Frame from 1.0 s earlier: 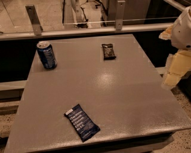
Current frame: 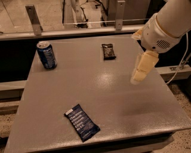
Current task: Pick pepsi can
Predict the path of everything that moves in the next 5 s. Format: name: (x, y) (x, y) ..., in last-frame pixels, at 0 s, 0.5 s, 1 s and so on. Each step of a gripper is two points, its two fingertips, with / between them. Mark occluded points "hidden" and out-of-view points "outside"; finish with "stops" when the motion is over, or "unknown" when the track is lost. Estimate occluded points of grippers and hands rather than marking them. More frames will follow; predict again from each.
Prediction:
robot gripper: (134, 82)/(132, 36) (119, 77)/(120, 34) (104, 71)/(108, 32) (88, 67)/(94, 32) (74, 65)/(83, 33) (64, 64)/(75, 34) (56, 65)/(68, 36) (49, 65)/(61, 37) (43, 67)/(56, 40) (41, 63)/(50, 44) (42, 57)/(46, 49)

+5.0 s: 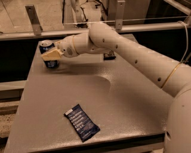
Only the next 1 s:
blue Pepsi can: (49, 54) (62, 46) (74, 37)
robot gripper: (42, 57)/(46, 49) (55, 48)/(59, 41) (67, 40)/(72, 32)

